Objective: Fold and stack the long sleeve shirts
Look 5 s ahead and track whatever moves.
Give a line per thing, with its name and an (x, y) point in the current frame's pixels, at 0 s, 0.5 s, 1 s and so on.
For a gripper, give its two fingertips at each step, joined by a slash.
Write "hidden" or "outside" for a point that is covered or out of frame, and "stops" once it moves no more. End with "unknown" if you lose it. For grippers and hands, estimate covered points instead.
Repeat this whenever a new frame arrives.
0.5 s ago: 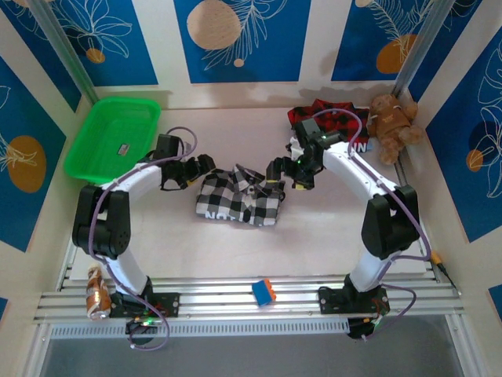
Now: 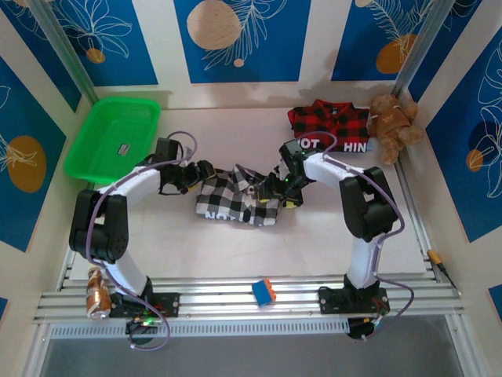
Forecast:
black and white plaid shirt: (240, 197) (240, 197) (239, 196) (239, 191) (250, 169) (274, 134) (292, 119) (309, 116) (325, 112) (328, 120) (333, 124)
robot's left gripper: (198, 184)/(213, 174) (203, 193)/(219, 183) (204, 196)/(220, 185) (204, 195)/(221, 184) (207, 172)/(224, 162) (198, 132)/(218, 127) (191, 132)/(213, 127) (186, 136)/(208, 130) (182, 138)/(205, 131) (178, 142)/(201, 136) (169, 148)/(193, 142)
robot's right gripper: (263, 201)/(284, 205) (261, 200)/(280, 203) (262, 203)/(277, 203) (259, 197)/(260, 197) (268, 161)/(269, 160) (289, 121)/(291, 120) (305, 102)/(307, 101) (327, 97)/(329, 97) (340, 104)/(341, 103) (346, 110)/(348, 109) (350, 116)/(373, 114)

